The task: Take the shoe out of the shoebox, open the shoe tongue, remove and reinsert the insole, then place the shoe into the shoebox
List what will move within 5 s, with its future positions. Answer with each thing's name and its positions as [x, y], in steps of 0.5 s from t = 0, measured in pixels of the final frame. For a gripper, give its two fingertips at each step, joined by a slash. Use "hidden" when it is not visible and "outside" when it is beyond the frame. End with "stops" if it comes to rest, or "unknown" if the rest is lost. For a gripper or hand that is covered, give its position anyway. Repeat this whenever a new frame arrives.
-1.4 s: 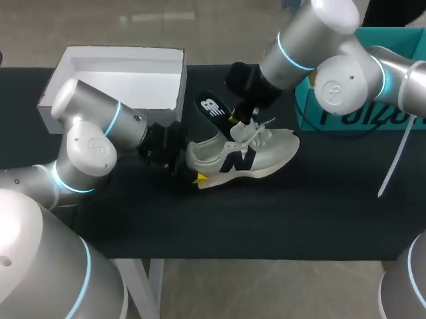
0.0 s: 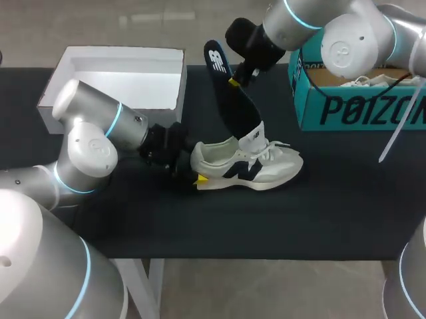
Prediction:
black and blue insole: [234, 95] [229, 80] [224, 65] [219, 50] [225, 54] [236, 62] [250, 78] [261, 91] [267, 99] [266, 106] [263, 113]
robot's right gripper: [232, 83]/[233, 82] [234, 81]/[235, 81] [220, 48]/[221, 48] [221, 40]/[221, 39] [221, 38]/[221, 38] [242, 50]/[243, 49] [257, 67]/[257, 67] [269, 81]/[269, 81] [277, 87]/[277, 87] [273, 105]/[273, 105] [271, 107]/[271, 107]

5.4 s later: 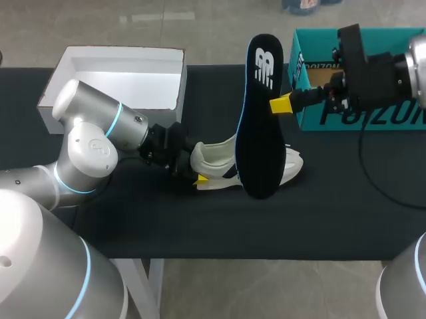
robot's left gripper: [207, 162]/[206, 181] [204, 159]/[205, 183] [203, 154]/[205, 178] [202, 152]/[203, 177] [200, 143]/[200, 171] [206, 134]/[204, 163] [207, 130]/[207, 158] [208, 128]/[208, 156] [224, 118]/[224, 145] [239, 126]/[238, 151] [240, 148]/[240, 154]

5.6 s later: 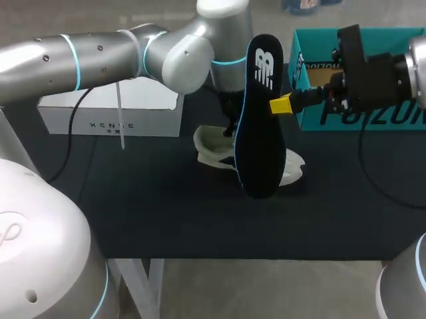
black and blue insole: [262, 119] [262, 119] [262, 119] [262, 119] [262, 119] [265, 114] [283, 89] [294, 92] [303, 93] [305, 74] [289, 61]
robot's left gripper: [246, 144]/[246, 144] [246, 138]/[245, 139] [246, 139]/[245, 139] [255, 148]/[254, 148] [271, 141]/[259, 140] [282, 101]/[250, 105] [281, 81]/[250, 89] [273, 65]/[244, 76] [262, 49]/[239, 67] [265, 41]/[245, 58] [258, 37]/[244, 57]
robot's right gripper: [271, 107]/[271, 107] [271, 107]/[271, 107] [271, 107]/[271, 107] [271, 107]/[271, 107] [271, 107]/[271, 107] [271, 107]/[271, 107] [297, 74]/[297, 74] [298, 71]/[298, 71] [322, 82]/[322, 82] [321, 57]/[321, 58] [300, 41]/[300, 41]

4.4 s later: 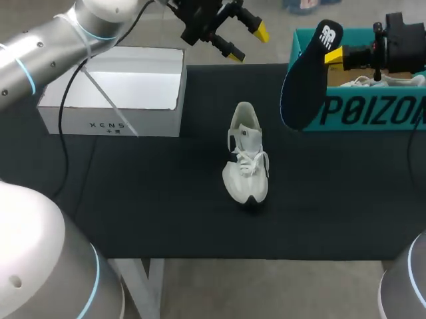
black and blue insole: [309, 77] [291, 62] [279, 58] [268, 54] [263, 50] [267, 47] [265, 48] [257, 51] [254, 57] [250, 63] [249, 60]
robot's left gripper: [266, 42]/[244, 59] [258, 40]/[244, 59] [264, 32]/[252, 58] [260, 35]/[251, 54] [257, 45]/[256, 47] [261, 44]/[260, 45] [259, 43]/[258, 44] [243, 59]/[242, 60] [243, 66]/[243, 67] [244, 65]/[243, 66] [244, 63]/[243, 64]
robot's right gripper: [325, 61]/[325, 61] [304, 45]/[304, 46] [285, 36]/[285, 37] [274, 36]/[274, 36] [271, 32]/[271, 32] [278, 26]/[283, 40] [291, 9]/[297, 39] [303, 14]/[304, 44] [304, 16]/[304, 46] [307, 13]/[306, 44] [304, 26]/[306, 54]

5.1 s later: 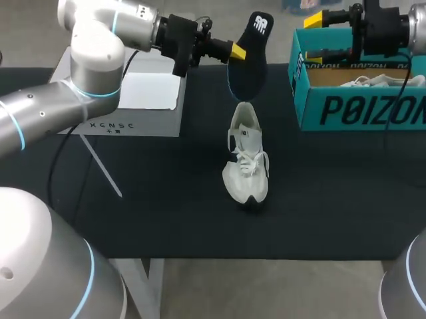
black and blue insole: [249, 58] [250, 59] [248, 49] [247, 45] [246, 42] [246, 42] [247, 45] [250, 50] [251, 54] [254, 58] [257, 64]
robot's left gripper: [244, 57]/[244, 58] [245, 55]/[245, 57] [242, 45]/[242, 47] [241, 41]/[241, 43] [239, 38]/[240, 39] [239, 36]/[239, 37] [240, 36]/[240, 35] [241, 40]/[241, 39] [244, 43]/[244, 42] [247, 50]/[247, 49] [248, 55]/[248, 53]
robot's right gripper: [303, 26]/[305, 54] [303, 27]/[304, 55] [303, 30]/[303, 58] [301, 35]/[302, 63] [300, 35]/[300, 62] [298, 33]/[300, 60] [298, 29]/[301, 56] [293, 26]/[304, 46] [285, 19]/[309, 32] [268, 14]/[298, 29] [244, 34]/[283, 36]

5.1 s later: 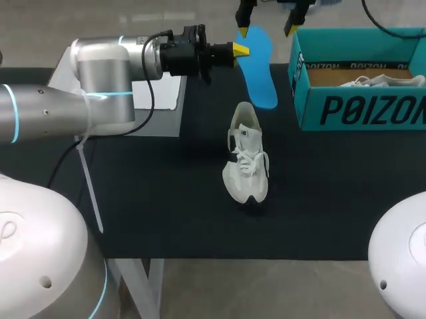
black and blue insole: [257, 66] [256, 65] [256, 66] [253, 65] [246, 59] [245, 58] [245, 56] [244, 56] [246, 58] [246, 51] [250, 41]
robot's left gripper: [249, 54]/[249, 53] [248, 53]/[248, 51] [248, 55]/[247, 53] [245, 53]/[245, 52] [238, 48]/[238, 46] [240, 47]/[240, 46] [237, 44]/[237, 43] [236, 44]/[236, 43] [238, 46]/[238, 45] [239, 41]/[239, 40] [244, 31]/[244, 31]
robot's right gripper: [243, 36]/[282, 34] [238, 34]/[279, 30] [235, 34]/[276, 31] [230, 26]/[271, 26] [252, 15]/[288, 23] [267, 17]/[296, 33] [281, 18]/[298, 45] [298, 15]/[295, 45] [294, 20]/[290, 51] [297, 21]/[293, 53] [302, 23]/[298, 56]

